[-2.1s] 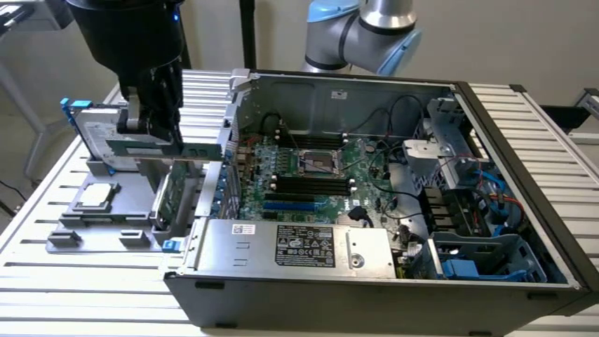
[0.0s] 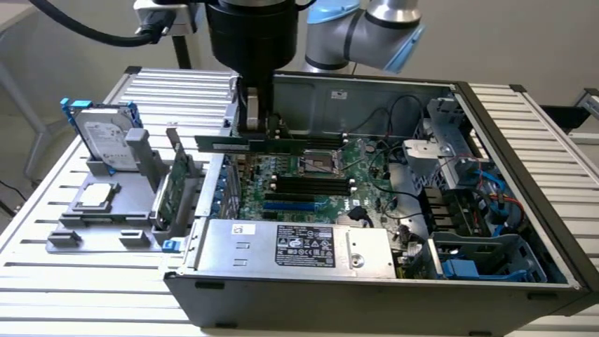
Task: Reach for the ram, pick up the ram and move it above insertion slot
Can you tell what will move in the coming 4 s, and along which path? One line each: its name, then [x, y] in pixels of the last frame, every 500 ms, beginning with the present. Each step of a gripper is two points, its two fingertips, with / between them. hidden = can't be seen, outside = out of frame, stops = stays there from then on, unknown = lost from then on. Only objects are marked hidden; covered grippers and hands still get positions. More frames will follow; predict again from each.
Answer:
green RAM stick: [252, 145] [270, 142] [280, 136] [289, 130] [296, 123] [301, 117] [307, 112] [313, 110] [318, 109]
robot gripper: [257, 150]/[258, 144] [278, 148]/[278, 142] [289, 141]/[289, 136] [297, 134]/[297, 130] [304, 127]/[304, 123] [310, 121]/[310, 116] [316, 116]/[316, 111] [321, 114]/[321, 109] [326, 112]/[326, 108]

